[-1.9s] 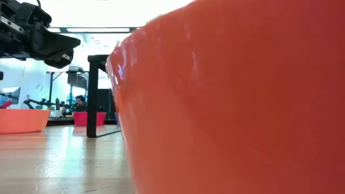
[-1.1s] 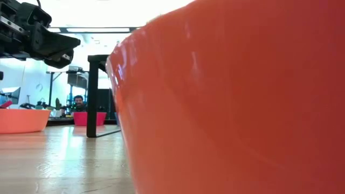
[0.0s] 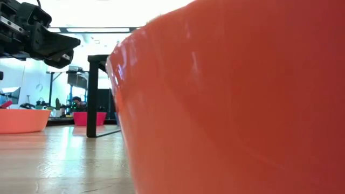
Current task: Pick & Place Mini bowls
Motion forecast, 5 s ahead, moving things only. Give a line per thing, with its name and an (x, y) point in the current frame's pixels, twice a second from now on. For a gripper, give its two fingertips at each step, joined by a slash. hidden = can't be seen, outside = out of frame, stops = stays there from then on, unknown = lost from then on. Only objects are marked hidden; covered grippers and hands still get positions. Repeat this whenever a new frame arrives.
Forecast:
robot's left gripper: (78, 48)/(78, 48) (78, 48)/(78, 48) (78, 48)/(78, 48) (78, 46)/(78, 46) (82, 24)/(82, 24) (79, 24)/(79, 24) (83, 15)/(83, 15) (80, 46)/(80, 46) (52, 76)/(52, 76) (45, 84)/(45, 84) (38, 95)/(44, 92)
robot's right gripper: (281, 47)/(281, 47) (282, 45)/(282, 45) (279, 1)/(279, 1) (276, 1)/(276, 1) outside (274, 1)/(274, 1) outside outside outside outside outside

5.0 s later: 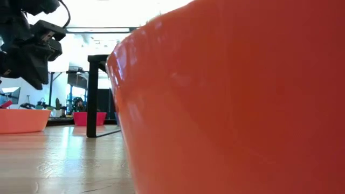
small orange bowl: (18, 121) (18, 121) (18, 121) (18, 120) (29, 105) (56, 68) (94, 45) (123, 40) (132, 49) stops
robot's left gripper: (38, 95)/(44, 92) (35, 106)/(41, 105) (38, 112)/(44, 110) (36, 123)/(41, 122) (42, 109)/(42, 109) (73, 61)/(73, 61) (98, 28)/(98, 28) (127, 33)/(127, 33) (129, 49)/(129, 49) (128, 51)/(128, 51) (126, 51)/(126, 51)

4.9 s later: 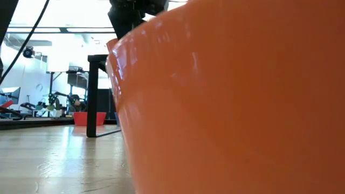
robot's left gripper: (125, 51)/(125, 51) (127, 52)/(126, 50) (128, 53)/(126, 49) (127, 51)/(124, 46) (125, 42)/(122, 35) (145, 11)/(145, 6) outside outside stops
robot's right gripper: outside outside outside outside outside outside (297, 9)/(297, 9) (307, 23)/(307, 24) (311, 32)/(315, 36) (325, 69)/(331, 73) (340, 101)/outside

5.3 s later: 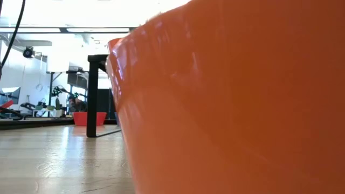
robot's right gripper: outside outside (326, 72)/(326, 72) (265, 28)/(265, 28) (219, 33)/(219, 33) (197, 46)/(197, 46) (195, 51)/(195, 51) (197, 52)/(197, 52) (198, 46)/(193, 49) (215, 25)/(210, 28) outside

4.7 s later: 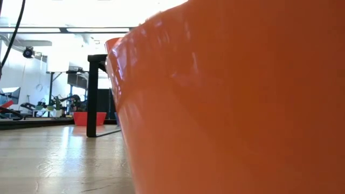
robot's right gripper: (221, 14)/(217, 18) outside outside outside outside outside outside outside outside (340, 5)/(340, 5) (267, 30)/(267, 30)

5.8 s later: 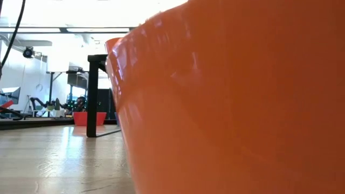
robot's left gripper: outside outside outside outside (120, 13)/(120, 13) (117, 42)/(117, 42) (117, 65)/(117, 65) (119, 72)/(122, 71) (118, 93)/(122, 93) (119, 107)/(123, 108) (119, 114)/(123, 115)
robot's right gripper: (240, 63)/(240, 63) (240, 64)/(240, 64) (228, 46)/(229, 51) (220, 1)/(221, 7) outside outside outside outside stops

